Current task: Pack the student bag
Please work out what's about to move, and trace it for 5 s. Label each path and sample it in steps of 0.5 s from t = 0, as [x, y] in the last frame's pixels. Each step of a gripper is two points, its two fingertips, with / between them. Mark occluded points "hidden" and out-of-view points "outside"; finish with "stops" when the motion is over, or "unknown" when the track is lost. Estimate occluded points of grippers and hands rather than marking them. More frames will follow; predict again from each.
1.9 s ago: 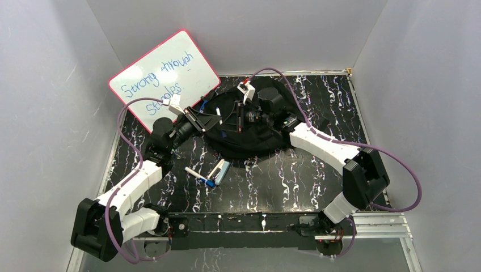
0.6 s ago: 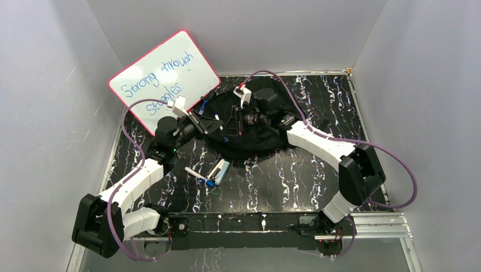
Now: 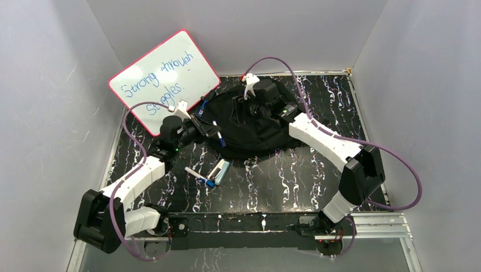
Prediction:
thin white pen with dark blue cap: [219, 134] [219, 137] [221, 129] [223, 121] [232, 106] [244, 103] [251, 105] [254, 106] stops
left gripper: [218, 128]/[219, 131] [219, 131]/[219, 134] [220, 123]/[221, 126] [222, 115]/[223, 118] [229, 101]/[230, 104] [241, 98]/[242, 101] [247, 100]/[248, 104] [249, 101]/[250, 105] [247, 101]/[244, 107] [241, 111]/[232, 119] [215, 139]/[207, 147]
right gripper: [232, 119]/[241, 125] [235, 100]/[242, 105] [236, 101]/[242, 105] [237, 101]/[243, 106] [245, 98]/[250, 102] [252, 94]/[256, 97] [255, 92]/[258, 95] [256, 92]/[260, 95] [256, 92]/[260, 95] [254, 93]/[259, 97] [247, 97]/[255, 105]

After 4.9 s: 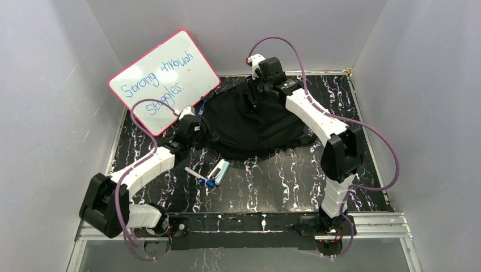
thick white marker with blue cap: [199, 177] [199, 177] [199, 177] [199, 177] [200, 171] [206, 149] [217, 135] [227, 130] [229, 128] [231, 129] [227, 133]
left gripper: [217, 137]/[210, 144] [199, 150]/[187, 164] [197, 158]/[187, 169] [195, 166]/[187, 173] [193, 162]/[190, 165] [201, 138]/[199, 142] [213, 123]/[212, 127] [222, 118]/[222, 122] [228, 117]/[228, 121] [228, 119]/[228, 122] [225, 124]/[225, 127]
right gripper: [247, 96]/[255, 104] [245, 103]/[254, 110] [246, 105]/[255, 112] [247, 107]/[256, 114] [246, 108]/[256, 115] [237, 118]/[251, 122] [230, 124]/[247, 128] [228, 123]/[245, 129] [228, 122]/[245, 129] [228, 123]/[244, 130] [240, 106]/[248, 112]

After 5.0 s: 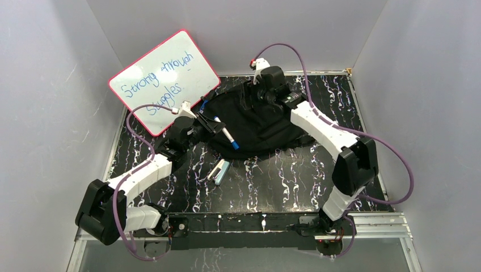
thick white marker with blue cap: [227, 133] [229, 137] [232, 130] [235, 111] [242, 103] [249, 102] [252, 106] [253, 109] hidden hidden [253, 111]
left gripper: [225, 124]/[225, 128] [227, 128]/[226, 132] [230, 121]/[230, 125] [232, 103]/[232, 107] [238, 96]/[237, 100] [246, 96]/[244, 99] [248, 100]/[247, 104] [250, 103]/[248, 107] [252, 102]/[249, 106] [252, 101]/[249, 107] [252, 101]/[247, 109]
right gripper: [241, 104]/[249, 111] [246, 102]/[253, 107] [248, 101]/[254, 105] [250, 98]/[255, 102] [251, 96]/[256, 100] [252, 94]/[257, 98] stops

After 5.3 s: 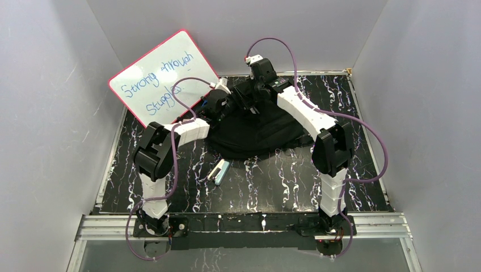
left gripper: [252, 103]/[245, 110] [241, 105]/[234, 112] [239, 108]/[232, 115] [242, 105]/[235, 111] stops
right gripper: [254, 91]/[259, 95] [254, 92]/[259, 95] [254, 92]/[259, 96] [254, 93]/[259, 97] [254, 93]/[259, 97] [253, 95]/[258, 99] [252, 97]/[257, 102] [248, 100]/[254, 105] [248, 100]/[254, 105] [250, 95]/[258, 100] [246, 91]/[256, 94]

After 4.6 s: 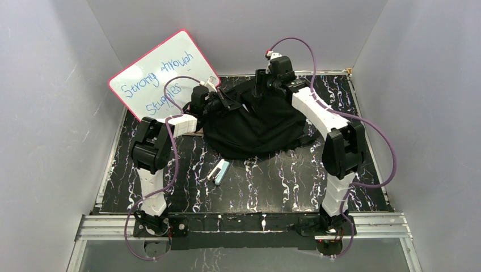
left gripper: [242, 104]/[234, 108] [242, 104]/[235, 108] [243, 104]/[236, 107] [243, 104]/[236, 107] [243, 104]/[237, 107] [243, 104]/[236, 107] [240, 98]/[233, 103] [235, 89]/[227, 96] [233, 84]/[225, 91] [236, 88]/[229, 94] [237, 94]/[234, 97]
right gripper: [252, 92]/[260, 97] [244, 91]/[254, 93] [243, 87]/[253, 89] [243, 88]/[254, 88] [243, 89]/[255, 88] [243, 90]/[255, 90] [244, 90]/[256, 91] [245, 89]/[258, 91] [245, 89]/[259, 91] [246, 89]/[260, 92] [247, 91]/[262, 93]

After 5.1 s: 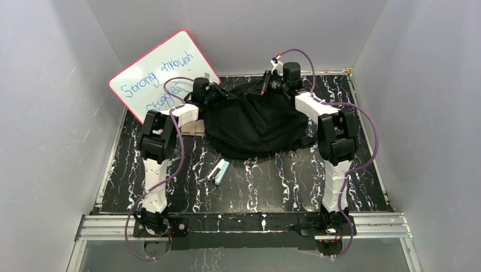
left gripper: [238, 95]/[235, 98] [237, 96]/[235, 98] [236, 97]/[234, 99] [236, 98]/[233, 100] [235, 98]/[233, 101] [250, 98]/[241, 102] [259, 105]/[248, 109] [259, 109]/[250, 112] stops
right gripper: [247, 92]/[262, 94] [254, 99]/[268, 102] [260, 111]/[274, 113] [267, 124]/[280, 126] [272, 131]/[283, 133] [272, 130]/[283, 133] [272, 130]/[284, 133] [270, 124]/[282, 127] [268, 116]/[280, 119] [262, 110]/[274, 111] [264, 110]/[276, 112]

